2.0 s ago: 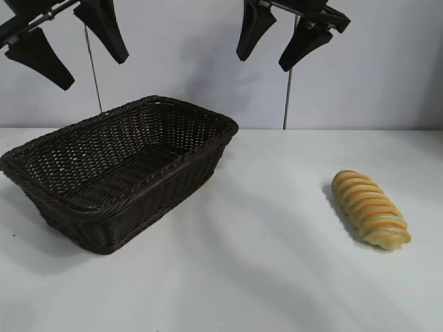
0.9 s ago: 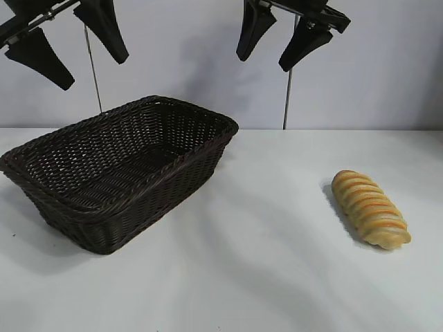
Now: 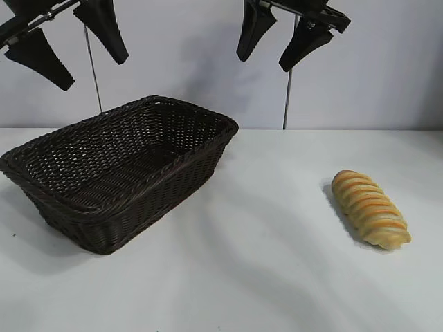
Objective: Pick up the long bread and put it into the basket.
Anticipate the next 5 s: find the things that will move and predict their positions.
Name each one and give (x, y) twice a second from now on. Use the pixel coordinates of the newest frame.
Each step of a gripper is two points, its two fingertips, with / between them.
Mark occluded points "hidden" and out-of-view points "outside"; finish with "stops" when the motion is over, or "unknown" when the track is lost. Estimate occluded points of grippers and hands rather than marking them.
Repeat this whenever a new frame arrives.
dark wicker basket: (119, 173) (119, 173) (119, 173) (119, 173) (119, 173) (119, 173) (122, 172) (125, 170) (117, 160) (130, 162) (150, 167)
left gripper: (69, 87)/(124, 61) (37, 108)/(100, 77) (11, 151)/(83, 114) (2, 169)/(64, 130) (4, 189)/(65, 148) (10, 210)/(71, 167) (26, 214)/(67, 181) (45, 205)/(53, 189) (29, 192)/(37, 175) (29, 184)/(41, 172) (46, 178)/(61, 171)

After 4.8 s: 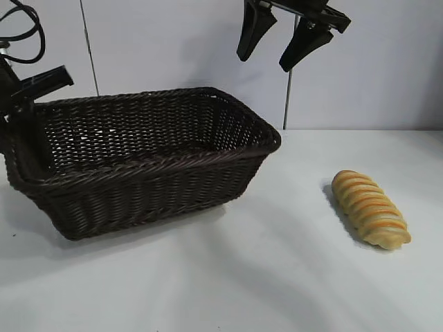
dark wicker basket: (141, 163) (161, 172) (181, 181) (186, 184) stops
left gripper: (33, 178)/(48, 171) (60, 177)/(74, 171) (87, 175)/(100, 171) (94, 178)/(107, 175) (71, 178)/(116, 168) (67, 126)/(121, 106) (79, 104)/(132, 76) (84, 95)/(136, 64) stops
right gripper: (242, 59)/(284, 70) (242, 59)/(284, 70) (242, 59)/(284, 69) (242, 59)/(284, 69) (242, 59)/(284, 69) (242, 59)/(284, 69) (242, 59)/(284, 69) (242, 59)/(284, 69) (266, 66)/(309, 69) (315, 71)/(359, 70) (340, 120)/(387, 120)

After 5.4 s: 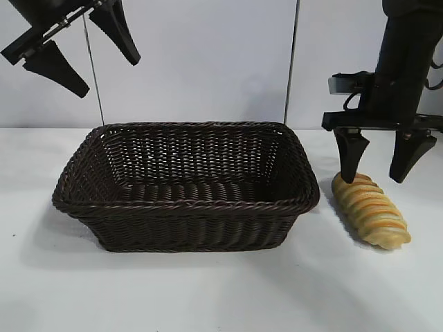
long striped bread: (370, 210) (370, 210) (372, 207) (373, 171) (369, 111) (343, 94) (258, 105) (233, 141) (207, 178) (204, 181) (204, 181)
right gripper: (348, 182)/(397, 181) (350, 200)/(392, 198) (357, 202)/(387, 198) (361, 164)/(384, 160) (358, 105)/(381, 101) (332, 87)/(354, 86) (246, 98)/(272, 95) (216, 128)/(250, 122) (187, 157)/(229, 150) (209, 123)/(251, 122) (235, 83)/(278, 89)

